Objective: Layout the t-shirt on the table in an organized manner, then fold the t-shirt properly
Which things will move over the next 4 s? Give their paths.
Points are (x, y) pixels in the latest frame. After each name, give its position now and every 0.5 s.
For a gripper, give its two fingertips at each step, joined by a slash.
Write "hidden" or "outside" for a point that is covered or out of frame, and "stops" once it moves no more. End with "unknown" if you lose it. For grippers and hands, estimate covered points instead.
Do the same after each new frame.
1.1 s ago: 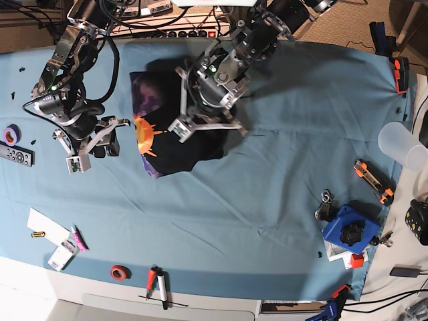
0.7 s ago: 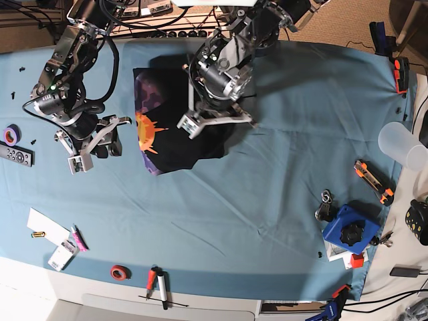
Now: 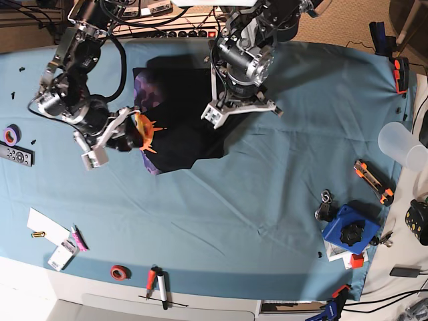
black t-shirt with sun print: (182, 118) (192, 114) (152, 124) (144, 114) (139, 114) stops
robot's left gripper: (235, 109)/(234, 108) (312, 143)/(311, 143) (350, 116)/(349, 116) (342, 99)/(341, 99) (342, 90)/(341, 90) (338, 36)/(337, 36) outside outside outside
robot's right gripper: (144, 138)/(134, 142) (168, 123)/(166, 124) (114, 144)/(113, 144) (107, 124)/(104, 124) (79, 123)/(79, 123) (84, 58)/(83, 58) (89, 10)/(89, 10) outside outside

